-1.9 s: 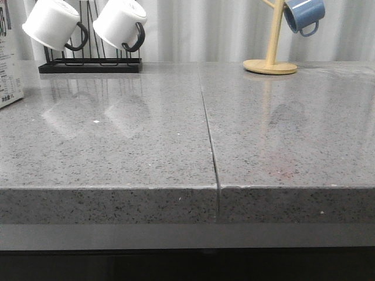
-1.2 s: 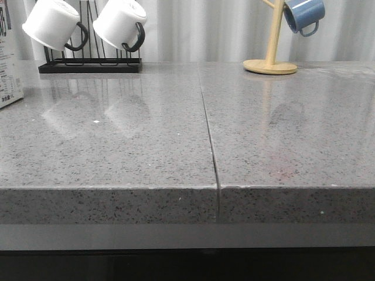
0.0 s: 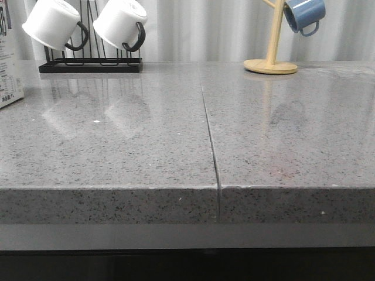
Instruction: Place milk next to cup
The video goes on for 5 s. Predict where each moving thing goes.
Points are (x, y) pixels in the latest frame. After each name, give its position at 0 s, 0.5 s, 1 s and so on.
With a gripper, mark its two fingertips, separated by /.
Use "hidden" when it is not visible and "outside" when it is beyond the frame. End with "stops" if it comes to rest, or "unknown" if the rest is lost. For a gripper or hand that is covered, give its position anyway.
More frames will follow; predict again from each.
cream HOME mug: hidden hidden hidden hidden hidden (374, 53) (313, 59) (243, 76) (230, 80) (225, 82) (225, 82)
robot's right gripper: outside outside outside outside outside outside (356, 42)/(360, 42) (269, 67)/(272, 67) (254, 74)/(257, 74) (253, 82)/(265, 82) (288, 61)/(291, 62)

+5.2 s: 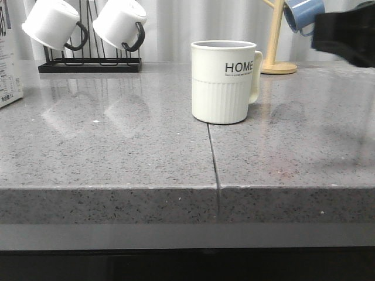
white and blue milk carton: (0, 50) (0, 50) (0, 50) (0, 50) (0, 50) (0, 50) (0, 50) (0, 50) (0, 49) (0, 49) (30, 33)
robot's right gripper: (318, 36)/(318, 36) outside outside stops

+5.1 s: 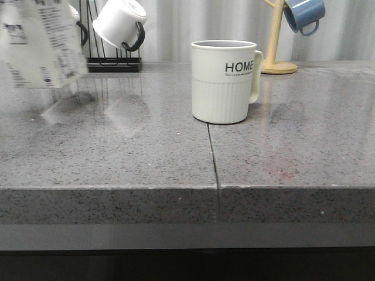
white and blue milk carton: (39, 29) (102, 41) (153, 51) (154, 52) (156, 53) stops
robot's left gripper: outside outside (152, 0)/outside (149, 1)/outside (147, 9)/(187, 6) outside outside outside outside stops

